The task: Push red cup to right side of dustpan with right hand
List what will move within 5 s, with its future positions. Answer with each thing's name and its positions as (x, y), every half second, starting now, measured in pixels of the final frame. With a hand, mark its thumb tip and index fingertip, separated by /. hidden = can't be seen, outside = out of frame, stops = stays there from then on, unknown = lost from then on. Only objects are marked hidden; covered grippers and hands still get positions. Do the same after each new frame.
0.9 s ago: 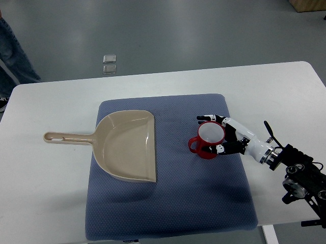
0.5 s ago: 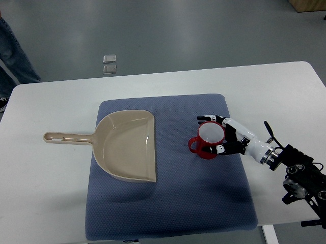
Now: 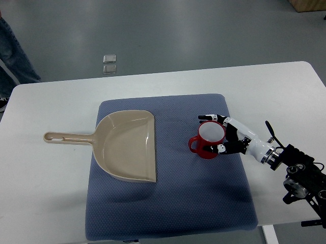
red mug: (209, 140) (208, 140) (208, 140) (208, 141) (203, 144) (193, 144) (184, 144) (175, 146) (167, 147) (163, 149) (163, 150)
black and white robot hand: (204, 148)/(199, 117) (203, 147)/(198, 116) (202, 148)/(196, 117) (200, 150)/(194, 119) (194, 153)/(187, 122) (184, 151)/(178, 122) (176, 149)/(169, 122) (166, 151)/(160, 123) (158, 153)/(152, 125) (154, 155)/(148, 127) (153, 156)/(147, 128)

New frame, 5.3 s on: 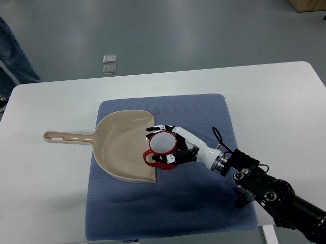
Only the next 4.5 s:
black and white robot hand: (152, 158)/(147, 129) (152, 161)/(146, 130) (152, 160)/(145, 129) (156, 158)/(149, 127) (161, 158)/(154, 127) (160, 158)/(152, 126) (165, 157)/(156, 125) (173, 149)/(164, 117) (182, 140)/(173, 108) (211, 120)/(209, 91)
human hand: outside outside outside outside outside (0, 17)/(3, 18) (5, 15)/(8, 17) (10, 14)/(13, 16) (13, 14)/(16, 15) (12, 14)/(15, 15)

